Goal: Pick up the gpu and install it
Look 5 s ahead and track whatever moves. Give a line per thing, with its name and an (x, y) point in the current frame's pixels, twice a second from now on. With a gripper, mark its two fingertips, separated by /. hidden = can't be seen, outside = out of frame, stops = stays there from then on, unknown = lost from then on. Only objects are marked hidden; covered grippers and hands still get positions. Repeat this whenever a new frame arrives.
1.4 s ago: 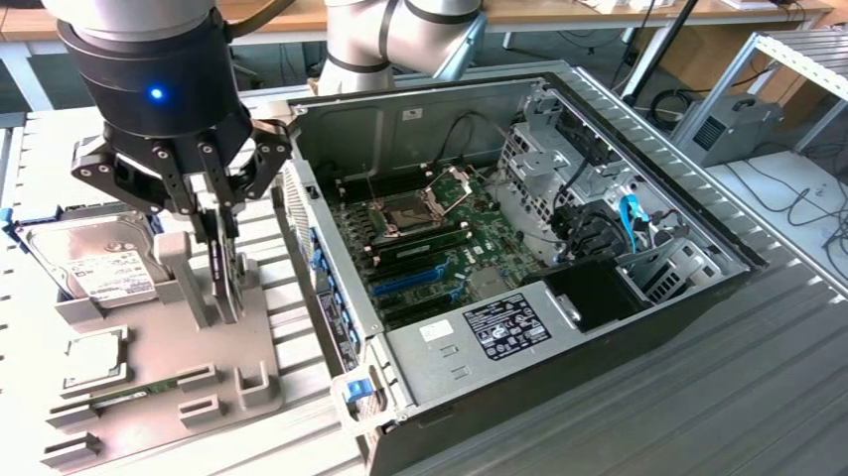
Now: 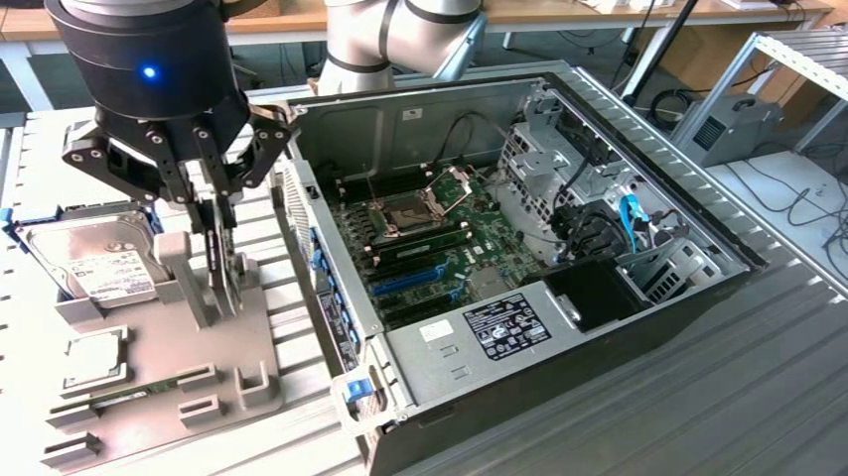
black graphics card: (219, 250) (218, 247) (217, 244) (216, 241) (215, 237) (213, 232) (212, 227) (211, 224) (210, 220) stops
gripper: (227, 221)/(206, 225) (227, 218)/(205, 222) (226, 215)/(204, 219) (225, 212)/(203, 215) (224, 209)/(202, 212) (223, 204)/(200, 208) (221, 198)/(198, 201) (220, 193)/(196, 196) (218, 189)/(195, 192) (217, 184)/(193, 187) (216, 180)/(192, 184)

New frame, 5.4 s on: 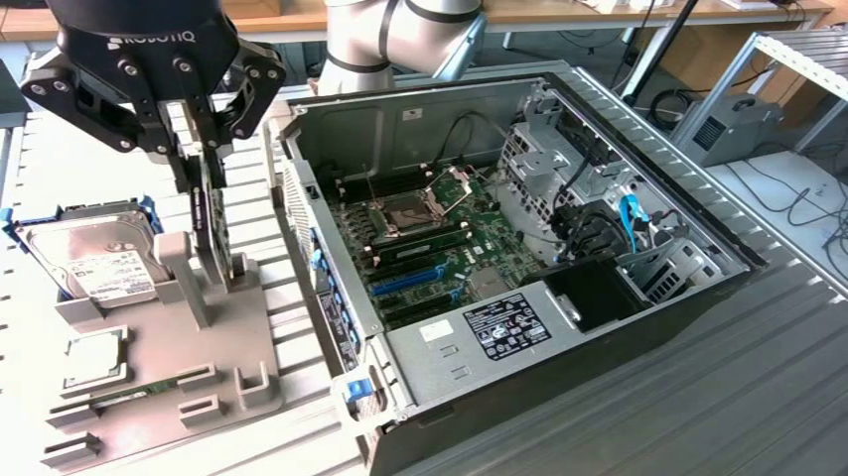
black graphics card: (209, 213) (214, 212) (219, 211) (226, 208) (234, 207) (242, 205) (250, 203) (260, 201) (266, 198) (274, 198) (281, 197)
gripper: (216, 180)/(192, 184) (218, 180)/(194, 183) (228, 178)/(204, 181) (235, 177)/(212, 180) (243, 175)/(220, 179) (249, 174)/(227, 177) (255, 173)/(233, 176) (266, 171)/(243, 174) (273, 170)/(251, 173) (281, 168)/(259, 172) (287, 167)/(266, 170)

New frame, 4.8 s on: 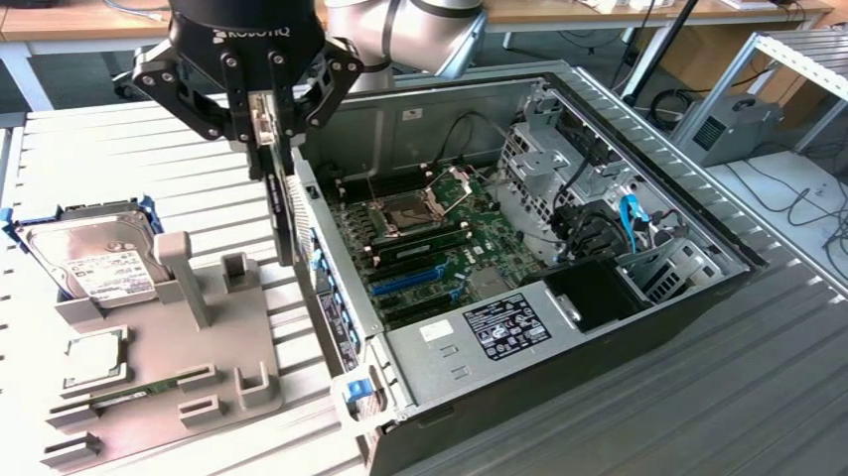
black graphics card: (278, 197) (285, 196) (292, 195) (299, 193) (308, 192) (315, 190) (323, 188) (331, 187) (338, 186) (346, 186) (355, 185)
gripper: (285, 168)/(263, 171) (292, 166)/(270, 169) (299, 165)/(278, 168) (306, 164)/(285, 167) (314, 162)/(293, 165) (322, 161)/(301, 164) (328, 160)/(308, 163) (335, 159)/(315, 161) (342, 157)/(322, 160) (350, 156)/(330, 159) (356, 155)/(337, 158)

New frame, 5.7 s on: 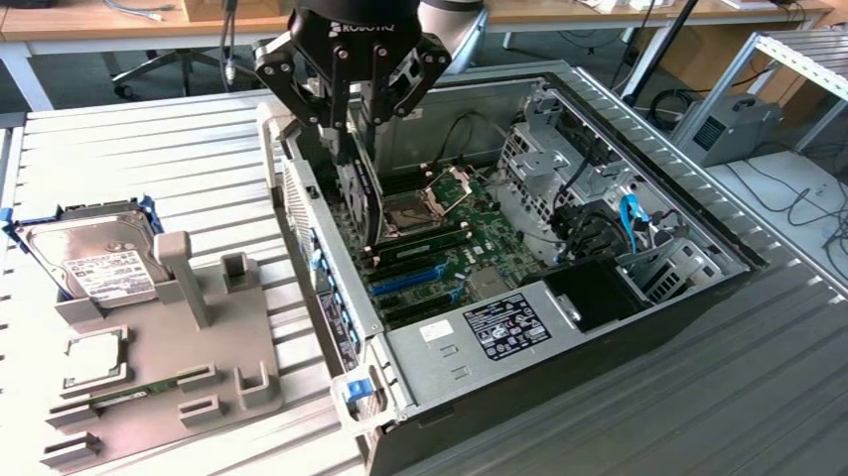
black graphics card: (362, 185) (367, 184) (371, 184) (377, 184) (382, 184) (387, 184) (392, 185) (397, 185) (402, 186) (406, 187) (411, 189)
gripper: (364, 154)/(345, 157) (369, 153)/(350, 156) (374, 153)/(355, 155) (379, 152)/(360, 155) (383, 152)/(364, 154) (388, 151)/(370, 154) (394, 152)/(376, 154) (399, 153)/(382, 155) (404, 155)/(386, 157) (407, 158)/(390, 160) (413, 161)/(395, 163)

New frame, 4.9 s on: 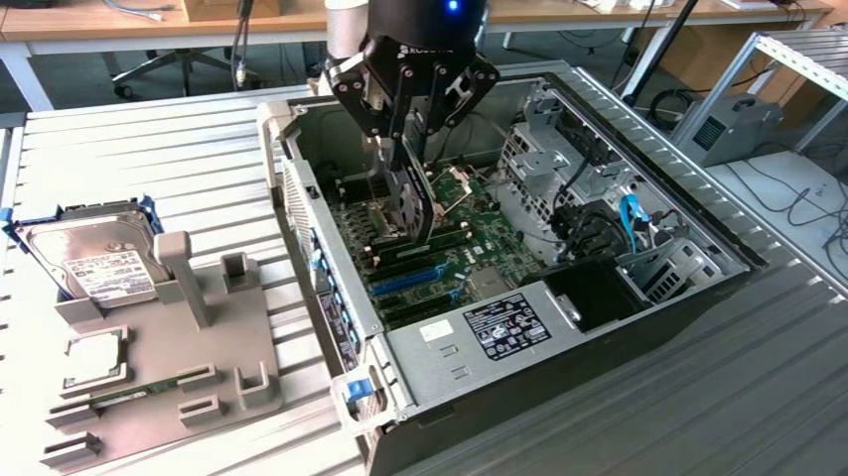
black graphics card: (411, 189) (414, 191) (417, 193) (420, 194) (423, 196) (427, 199) (431, 201) (434, 203) stops
gripper: (412, 160)/(395, 163) (415, 162)/(398, 165) (418, 165)/(401, 167) (421, 167)/(405, 170) (424, 169)/(408, 172) (427, 171)/(411, 174) (430, 173)/(414, 175) (432, 175)/(416, 177) (434, 176)/(419, 179) stops

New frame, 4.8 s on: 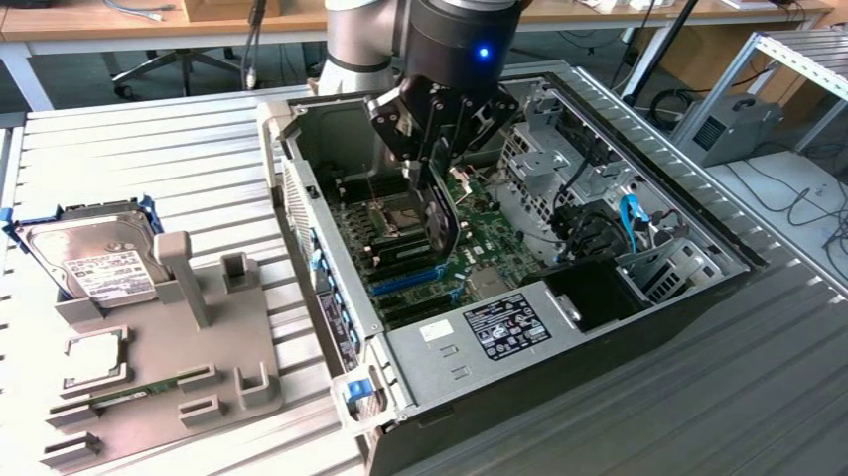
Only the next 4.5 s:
black graphics card: (436, 206) (438, 209) (439, 211) (440, 214) (441, 216) (442, 218) (445, 219) (449, 218) (452, 217) (456, 215)
gripper: (436, 179)/(421, 182) (438, 181)/(422, 184) (439, 184)/(424, 186) (440, 186)/(425, 188) (441, 188)/(426, 191) (441, 191)/(427, 194) (443, 193)/(429, 196) (449, 193)/(434, 195) (452, 192)/(438, 194) (456, 190)/(442, 193)

